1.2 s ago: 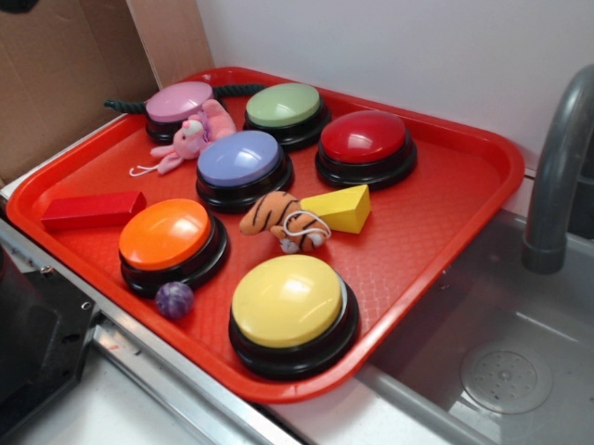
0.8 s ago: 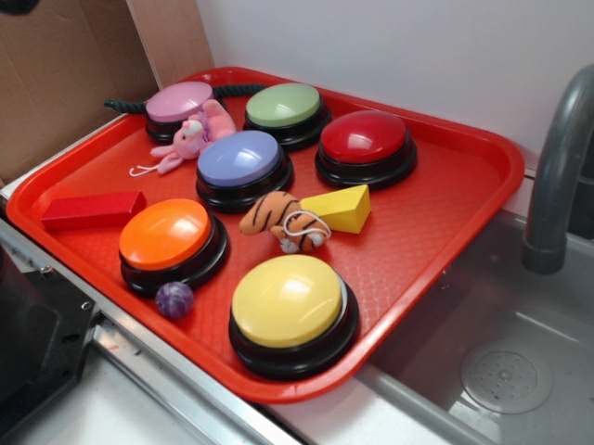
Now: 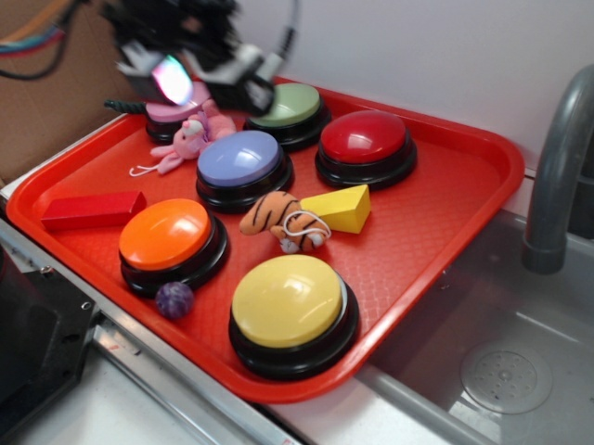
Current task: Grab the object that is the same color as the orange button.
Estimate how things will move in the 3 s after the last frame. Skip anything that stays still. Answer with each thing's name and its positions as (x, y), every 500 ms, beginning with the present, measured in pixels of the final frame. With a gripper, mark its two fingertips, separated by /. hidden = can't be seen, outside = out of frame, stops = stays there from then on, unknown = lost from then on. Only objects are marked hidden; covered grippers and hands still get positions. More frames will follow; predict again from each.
orange striped plush tiger: (286, 221) (286, 221) (288, 222) (293, 222) (282, 205) (247, 165) (226, 141)
robot's right gripper: (181, 98)/(246, 103) (254, 175)/(323, 179) (269, 212)/(336, 223) (289, 221)/(346, 235) (290, 216)/(342, 230) (268, 164)/(308, 175) (198, 98)/(232, 104)

